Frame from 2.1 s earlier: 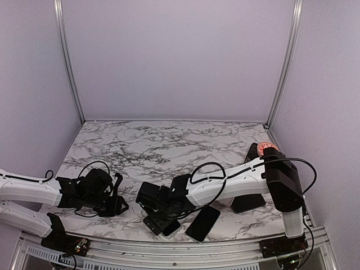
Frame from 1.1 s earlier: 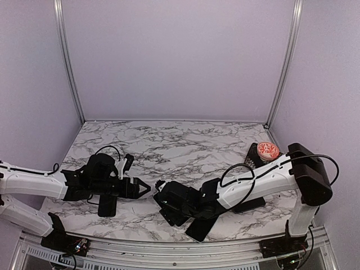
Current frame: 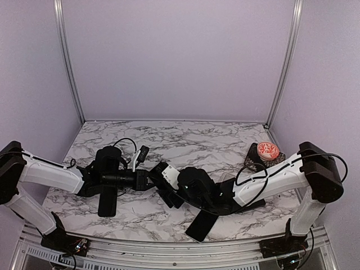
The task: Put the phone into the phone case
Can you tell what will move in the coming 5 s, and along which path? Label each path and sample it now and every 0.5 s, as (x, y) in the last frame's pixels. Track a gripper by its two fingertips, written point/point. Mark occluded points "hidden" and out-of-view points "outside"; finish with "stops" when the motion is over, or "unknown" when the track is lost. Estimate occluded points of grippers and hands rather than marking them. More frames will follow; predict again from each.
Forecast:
black phone: (166, 186) (166, 187) (168, 194) (176, 200) (183, 212) (187, 227) (187, 227) (186, 227) (181, 230) (180, 223) (181, 203)
clear phone case with ring: (166, 187) (165, 188) (166, 194) (172, 198) (173, 197) (169, 195) (160, 200) (152, 205) (149, 204) stops
larger black phone: (203, 223) (203, 223) (203, 223) (204, 224) (207, 227) (210, 229) (210, 229) (210, 229) (211, 229) (212, 229) (215, 230)
robot's left gripper: (160, 181)/(162, 181) (158, 184)/(160, 185) (163, 191)/(165, 194) (162, 194)/(164, 198) (166, 192)/(167, 194) (162, 190)/(163, 191) (150, 195)/(151, 196) (133, 197)/(145, 200) (127, 192)/(140, 196) (126, 190)/(139, 194) (124, 191)/(137, 195)
robot's right gripper: (158, 190)/(172, 176) (155, 194)/(170, 174) (176, 180)/(182, 163) (171, 185)/(172, 175) (176, 187)/(190, 175) (174, 201)/(197, 193) (174, 203)/(196, 195) (175, 224)/(198, 217) (170, 228)/(192, 221) (173, 222)/(189, 214) (171, 208)/(190, 197)

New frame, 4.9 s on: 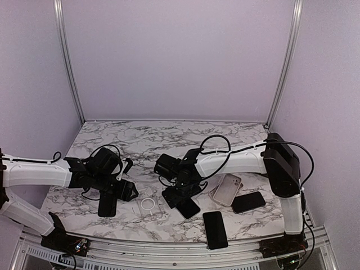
black phone: (181, 203) (182, 204) (183, 198) (186, 183) (181, 175) (155, 194) (162, 196) (162, 197) (163, 199) (163, 200) (164, 201)
clear phone case with ring: (148, 204) (148, 204) (149, 204) (154, 203) (163, 202) stops
robot's left gripper: (124, 191)/(137, 195) (124, 193)/(137, 197) (122, 203)/(131, 205) (140, 205)/(147, 208) (147, 202)/(156, 206) (129, 186)/(140, 186) stops
robot's right gripper: (171, 205)/(188, 195) (174, 210)/(190, 201) (178, 205)/(192, 196) (181, 186)/(197, 178) (169, 183)/(185, 174) (149, 200)/(162, 187) (156, 202)/(169, 192) (153, 200)/(168, 190) (156, 204)/(170, 195) (157, 205)/(172, 196) (158, 207)/(173, 197)

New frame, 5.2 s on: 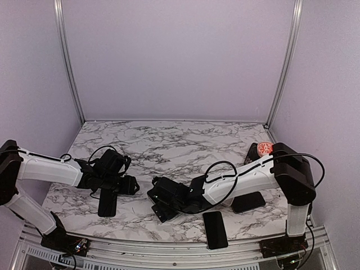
black phone: (165, 202) (165, 202) (165, 202) (165, 202) (167, 202) (168, 198) (167, 189) (166, 189) (166, 191) (172, 192) (176, 195)
clear phone case with ring: (165, 203) (165, 204) (165, 204) (165, 204) (167, 204) (168, 199) (167, 190) (166, 191) (166, 192) (172, 194) (176, 196)
robot's left gripper: (127, 188)/(139, 188) (127, 188)/(139, 188) (127, 188)/(139, 188) (127, 188)/(139, 188) (127, 188)/(139, 189) (139, 184)/(152, 179) (151, 184)/(158, 179) (159, 182)/(161, 180) (161, 185)/(163, 184) (169, 184)/(171, 185) (175, 189)/(177, 192)
robot's right gripper: (158, 211)/(177, 198) (156, 210)/(175, 197) (158, 213)/(176, 200) (161, 212)/(175, 201) (161, 211)/(175, 200) (165, 209)/(179, 198) (162, 198)/(176, 187) (161, 196)/(175, 185) (159, 199)/(177, 184) (178, 181)/(189, 166) (183, 181)/(188, 167)

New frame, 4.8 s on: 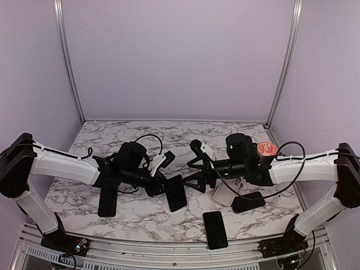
black phone: (175, 194) (177, 196) (177, 196) (178, 198) (179, 203) (178, 203) (178, 203) (177, 201) (177, 199) stops
clear phone case with ring: (175, 195) (177, 197) (177, 197) (178, 200) (179, 204) (178, 204) (178, 204) (177, 202) (177, 200) stops
robot's left gripper: (173, 187)/(175, 189) (175, 192)/(177, 194) (176, 191)/(177, 194) (176, 189)/(178, 189) (170, 198)/(175, 196) (156, 185)/(170, 185) (151, 182)/(160, 184) (156, 182)/(162, 184) (156, 182)/(162, 184) (149, 173)/(155, 176) (150, 192)/(157, 195)
robot's right gripper: (182, 181)/(188, 165) (182, 184)/(187, 171) (183, 189)/(186, 177) (181, 197)/(191, 184) (183, 196)/(197, 185) (179, 202)/(195, 191) (184, 221)/(188, 218) (182, 220)/(183, 220) (181, 217)/(182, 216) (167, 208)/(185, 196) (170, 206)/(189, 195)

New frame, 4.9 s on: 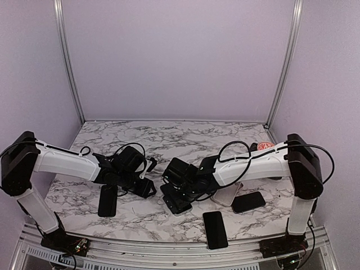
robot's left gripper: (148, 190)/(155, 193) (154, 195)/(161, 198) (156, 196)/(163, 198) (159, 193)/(166, 197) (159, 194)/(164, 197) (160, 194)/(166, 196) (161, 192)/(167, 195) (156, 180)/(163, 182) (161, 177)/(167, 179) (162, 177)/(168, 180) (158, 175)/(165, 178)
robot's right gripper: (169, 206)/(189, 194) (171, 203)/(186, 195) (170, 198)/(183, 192) (174, 197)/(191, 187) (190, 198)/(198, 194) (189, 190)/(189, 190) (188, 189)/(188, 189) (191, 200)/(191, 200) (185, 219)/(185, 219) (184, 213)/(184, 213) (181, 213)/(183, 212)

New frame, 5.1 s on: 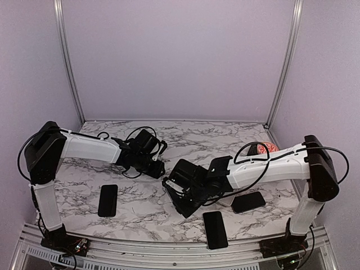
black phone: (179, 196) (179, 195) (179, 194) (179, 194) (179, 194) (179, 194) (183, 192) (181, 191) (179, 189) stops
robot's left gripper: (157, 170)/(164, 173) (155, 172)/(162, 174) (155, 172)/(162, 175) (153, 173)/(162, 176) (153, 174)/(162, 177) (152, 175)/(162, 178) (152, 172)/(162, 175) (152, 171)/(162, 174) (148, 172)/(158, 175) stops
robot's right gripper: (179, 211)/(180, 210) (181, 204)/(181, 204) (174, 206)/(183, 201) (167, 185)/(187, 177) (169, 195)/(186, 188) (170, 197)/(185, 190) (174, 195)/(188, 187) (173, 190)/(188, 183) (166, 186)/(183, 180) (166, 185)/(182, 180) (167, 189)/(183, 184)

